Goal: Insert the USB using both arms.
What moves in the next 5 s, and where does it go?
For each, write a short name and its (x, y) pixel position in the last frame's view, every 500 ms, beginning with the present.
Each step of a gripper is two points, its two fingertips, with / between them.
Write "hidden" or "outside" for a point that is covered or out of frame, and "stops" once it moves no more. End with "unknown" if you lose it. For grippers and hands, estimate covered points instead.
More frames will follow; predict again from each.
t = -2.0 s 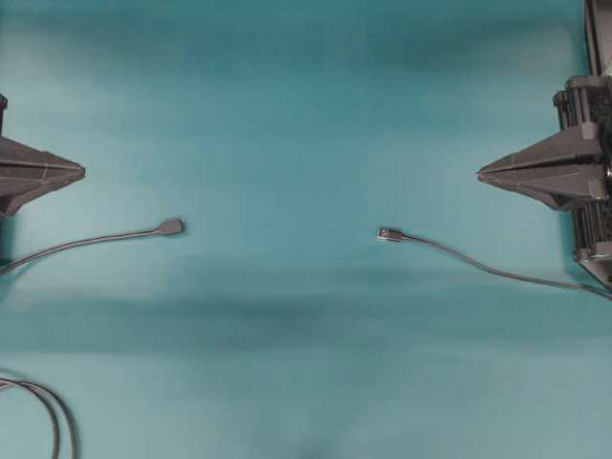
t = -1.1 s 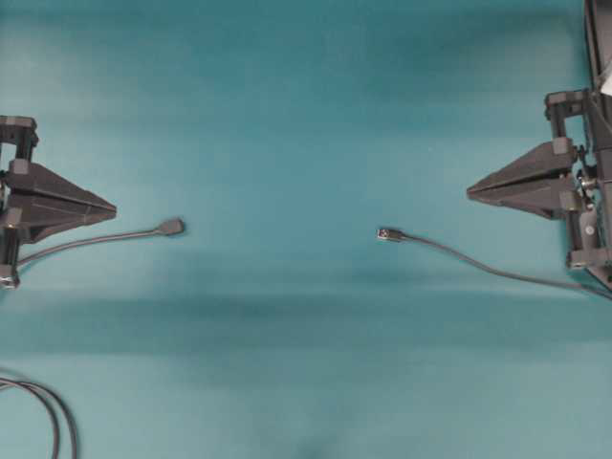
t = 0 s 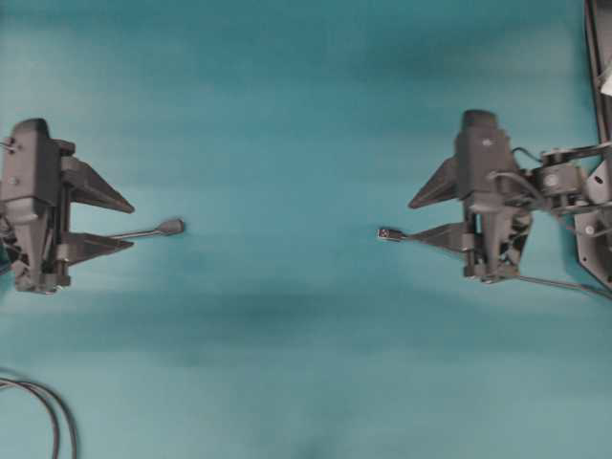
robot's left gripper: (135, 186)/(131, 238) (145, 192)/(143, 248) (158, 182)/(161, 235) (162, 181)/(167, 232) (165, 189)/(170, 239) (168, 196)/(172, 232) (169, 198)/(173, 229) (170, 201)/(173, 231) (170, 203)/(173, 233) (170, 207)/(173, 238) (169, 212)/(170, 237)
robot's right gripper: (416, 231)/(416, 190) (394, 242)/(395, 204) (402, 240)/(405, 204) (401, 239)/(405, 203) (401, 237)/(406, 201) (401, 236)/(405, 200) (398, 242)/(402, 206) (394, 242)/(398, 208) (394, 235)/(397, 215) (397, 238)/(398, 219) (404, 235)/(405, 219)

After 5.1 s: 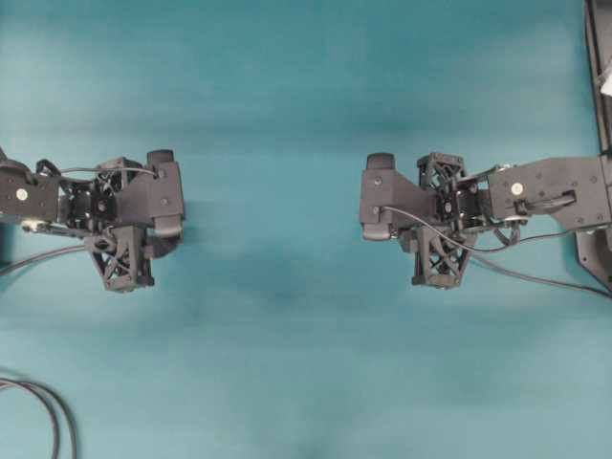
black female USB socket with cable: (169, 235) (169, 237) (159, 248) (141, 252) (124, 246) (152, 215) (206, 170) (232, 159) (248, 162) (269, 175) (271, 173)
silver-tipped male USB plug with cable: (393, 232) (391, 232) (386, 225) (381, 207) (379, 174) (384, 136) (379, 124) (348, 129) (324, 136) (314, 149) (309, 160)
robot's left gripper: (167, 216)/(167, 234) (165, 218)/(165, 231) (164, 221)/(164, 234) (145, 231)/(146, 244) (119, 226)/(120, 236) (155, 201)/(154, 205) (221, 154)/(220, 154) (246, 141)/(245, 139) (265, 149)/(263, 144) (281, 163)/(279, 159) (283, 162)/(281, 157)
robot's right gripper: (403, 235)/(404, 218) (399, 236)/(400, 219) (388, 225)/(389, 207) (375, 207)/(373, 189) (389, 178)/(387, 159) (392, 148)/(389, 130) (392, 134)/(391, 119) (355, 132)/(352, 120) (341, 144)/(338, 133) (331, 155)/(327, 146) (328, 165)/(324, 156)

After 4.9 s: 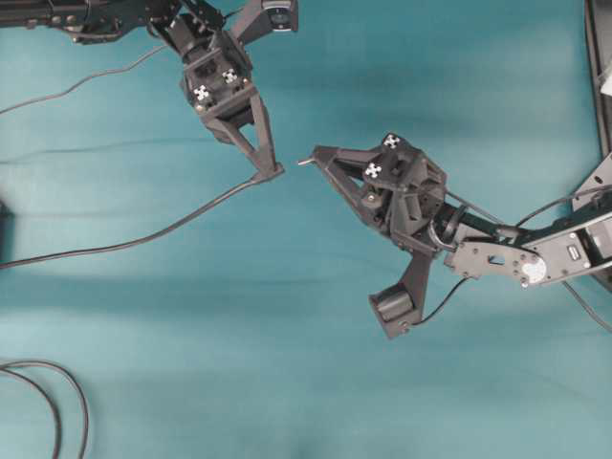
black female USB socket with cable: (271, 173) (273, 174) (276, 176) (276, 176) (277, 178) (278, 181) (278, 184) (276, 187) (282, 183) (283, 182) (286, 201)
silver-tipped male USB plug with cable: (310, 160) (307, 162) (301, 164) (301, 164) (301, 166) (301, 169) (299, 171) (295, 172) (301, 170) (302, 171) (305, 192)
robot's left gripper: (283, 162)/(281, 158) (284, 163)/(282, 159) (288, 165)/(286, 160) (288, 165)/(286, 160) (290, 163)/(288, 159) (292, 167)/(290, 162) (296, 170)/(294, 165) (296, 170)/(294, 165) (300, 169)/(299, 165) (302, 173)/(301, 171) (299, 206)/(299, 214)
robot's right gripper: (328, 165)/(324, 157) (325, 167)/(321, 158) (321, 168)/(316, 159) (321, 169)/(316, 160) (318, 173)/(313, 164) (313, 180)/(307, 172) (307, 186)/(301, 179) (304, 188)/(298, 180) (311, 185)/(305, 177) (319, 213)/(314, 186) (382, 194)/(408, 144)

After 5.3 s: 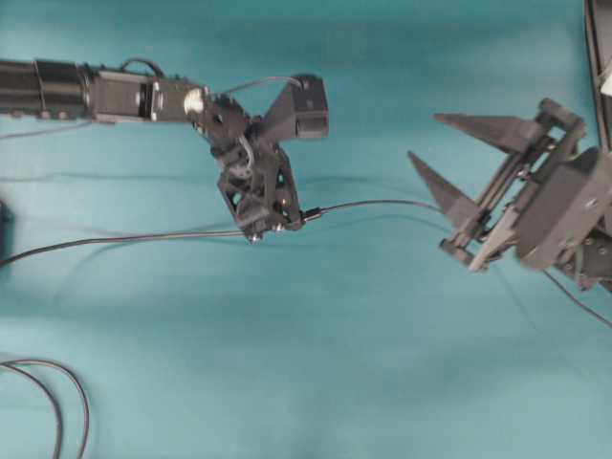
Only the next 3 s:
black female USB socket with cable: (294, 221) (289, 232) stops
silver-tipped male USB plug with cable: (312, 214) (308, 229) (309, 233) stops
robot's left gripper: (301, 207)/(302, 218) (297, 218)/(297, 230) (298, 212)/(298, 247) (276, 196)/(277, 242) (223, 168)/(222, 234) (129, 118)/(129, 190) (103, 113)/(107, 187)
robot's right gripper: (420, 158)/(457, 107) (435, 151)/(473, 102) (434, 152)/(474, 100) (443, 151)/(481, 98) (460, 131)/(489, 81) (478, 153)/(501, 93) (483, 165)/(503, 100)

